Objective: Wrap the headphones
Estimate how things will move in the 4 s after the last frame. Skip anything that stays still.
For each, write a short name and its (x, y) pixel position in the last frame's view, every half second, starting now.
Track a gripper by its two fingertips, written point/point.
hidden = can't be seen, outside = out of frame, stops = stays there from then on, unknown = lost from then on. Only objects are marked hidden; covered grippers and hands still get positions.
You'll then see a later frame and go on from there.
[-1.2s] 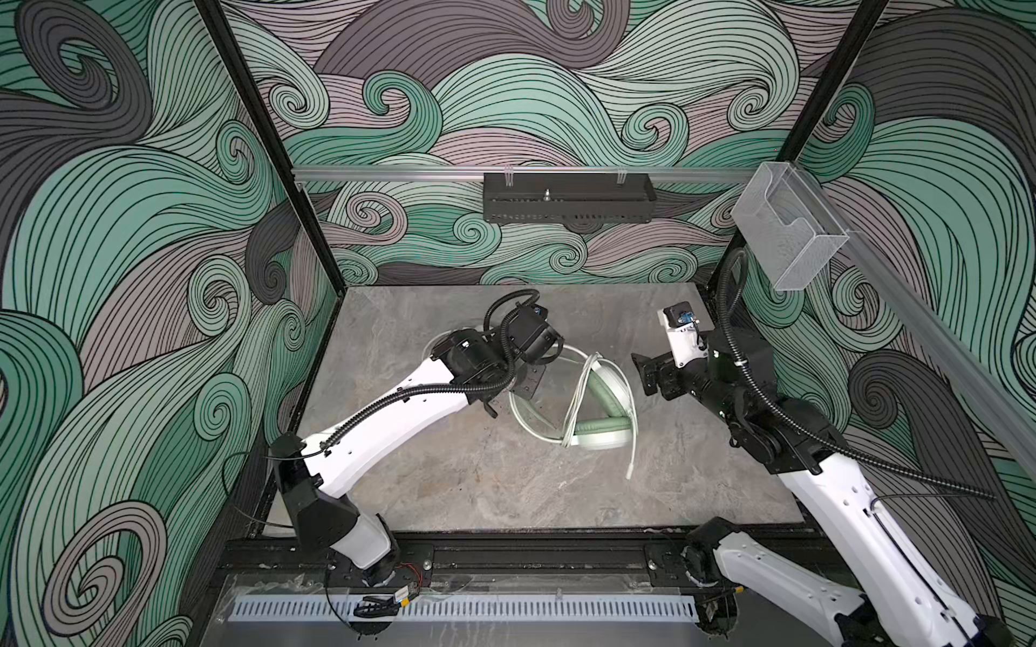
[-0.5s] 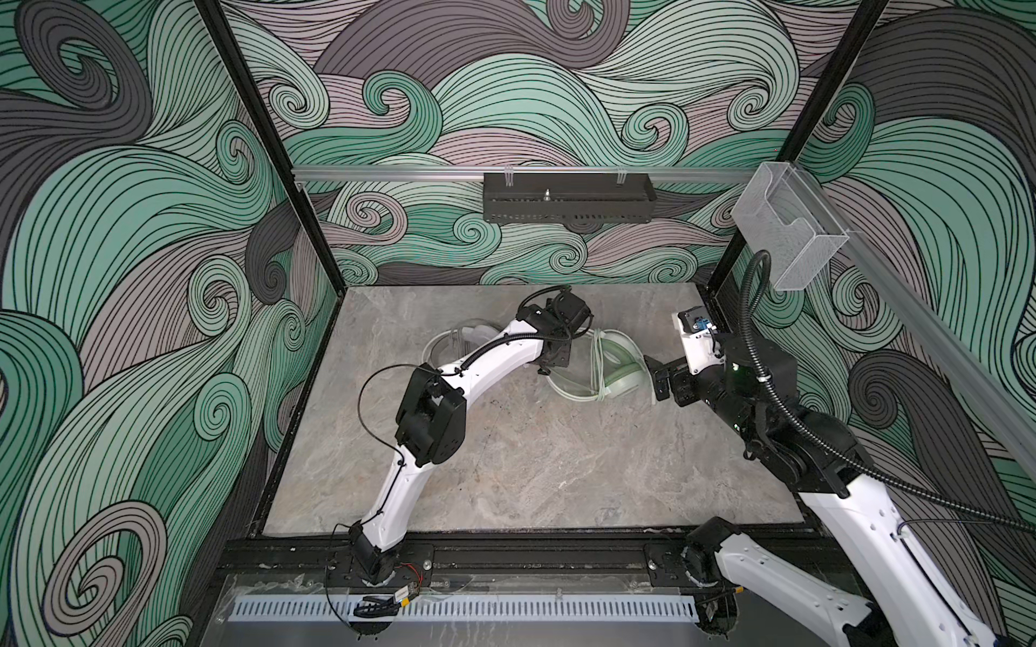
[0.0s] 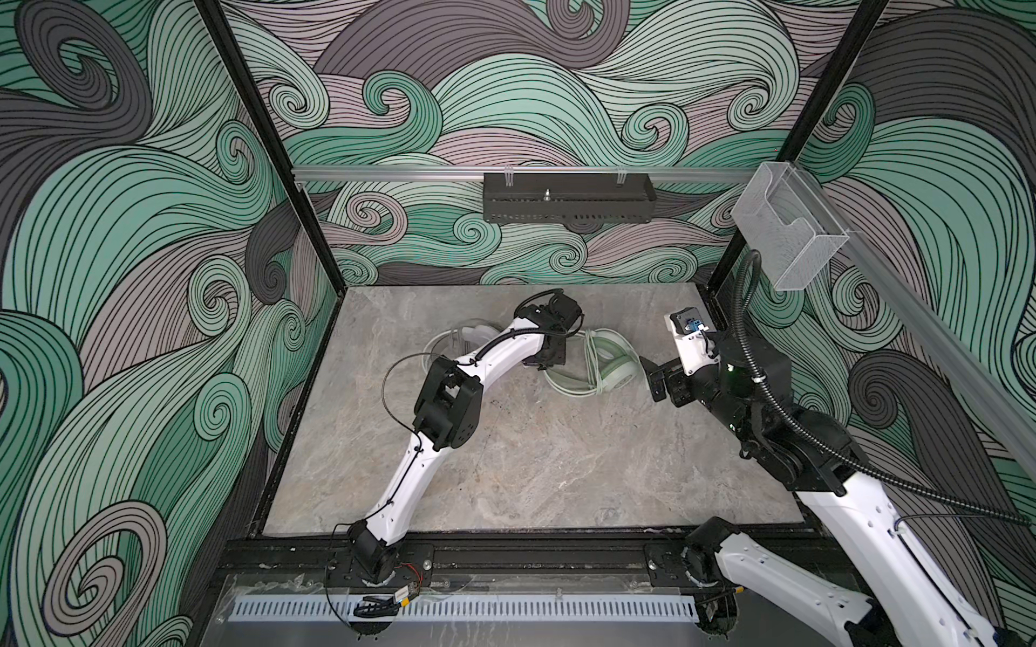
robot's left gripper: (544, 361)/(546, 361) (543, 369)/(546, 369) (540, 353)/(563, 353) (524, 336)/(557, 342) (391, 396)/(440, 397) (363, 411)/(407, 404) (363, 391)/(403, 381) (372, 382)/(410, 375) (373, 382)/(411, 375)
robot's right gripper: (642, 358)/(691, 335) (644, 358)/(694, 335) (645, 360)/(695, 337) (645, 367)/(695, 344) (639, 376)/(686, 368) (640, 378)/(681, 378) (636, 372)/(675, 372) stops

